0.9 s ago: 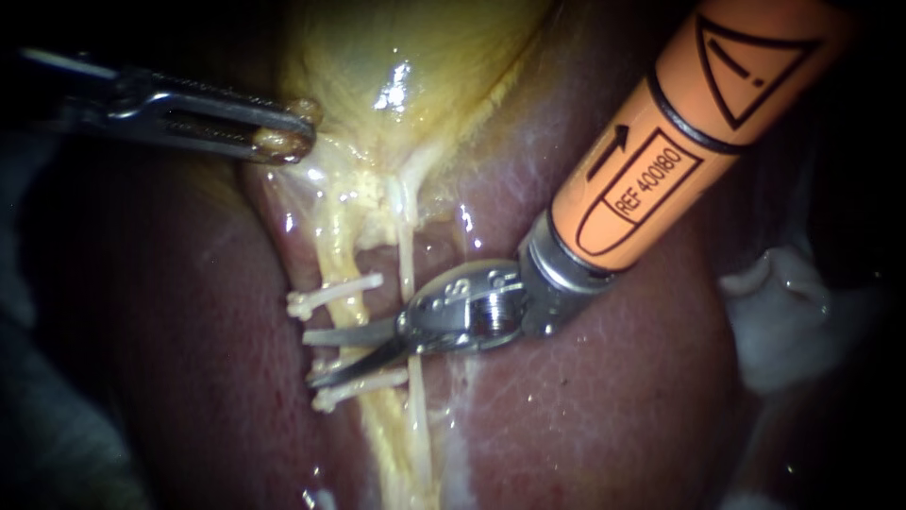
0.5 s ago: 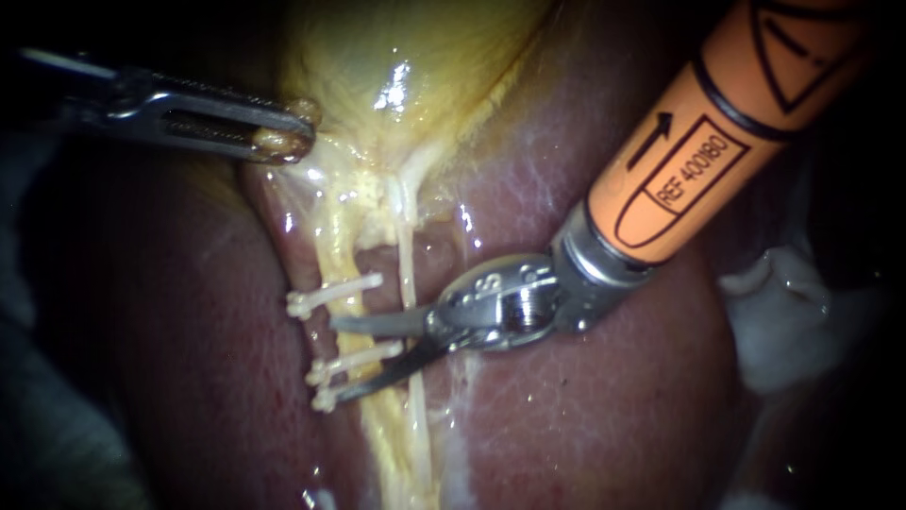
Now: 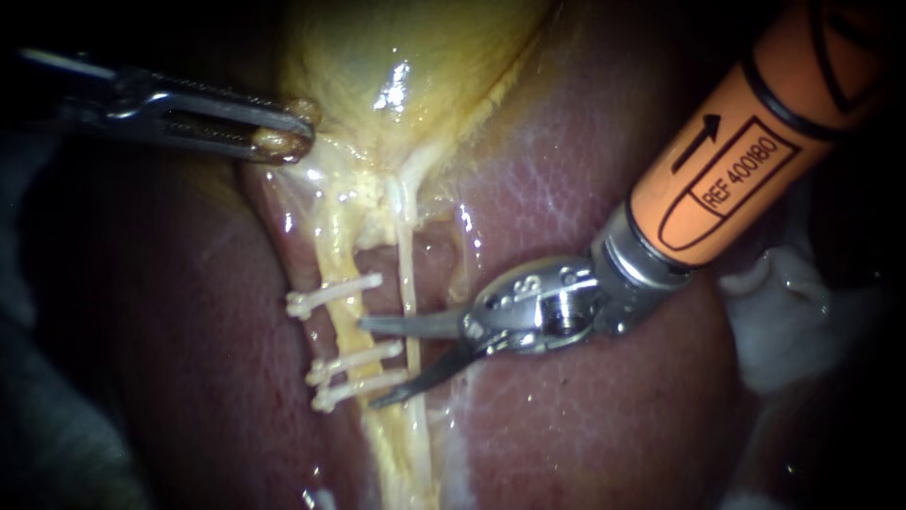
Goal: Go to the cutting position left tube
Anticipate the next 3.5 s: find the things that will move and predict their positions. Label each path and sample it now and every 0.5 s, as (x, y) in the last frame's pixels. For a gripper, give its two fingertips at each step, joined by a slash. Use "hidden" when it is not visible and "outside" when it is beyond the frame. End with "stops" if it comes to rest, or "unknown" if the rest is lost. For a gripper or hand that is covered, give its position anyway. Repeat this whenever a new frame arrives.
yellowish tube with white clips: (354, 337) (354, 337) (354, 337) (354, 337) (347, 337) (333, 339) stops
right gripper: (360, 323)/(372, 405) (378, 300)/(385, 378) (377, 305)/(386, 376) (375, 309)/(388, 374) (321, 322)/(314, 387) (246, 317)/(253, 378) (234, 321)/(246, 385) (226, 323)/(242, 390)

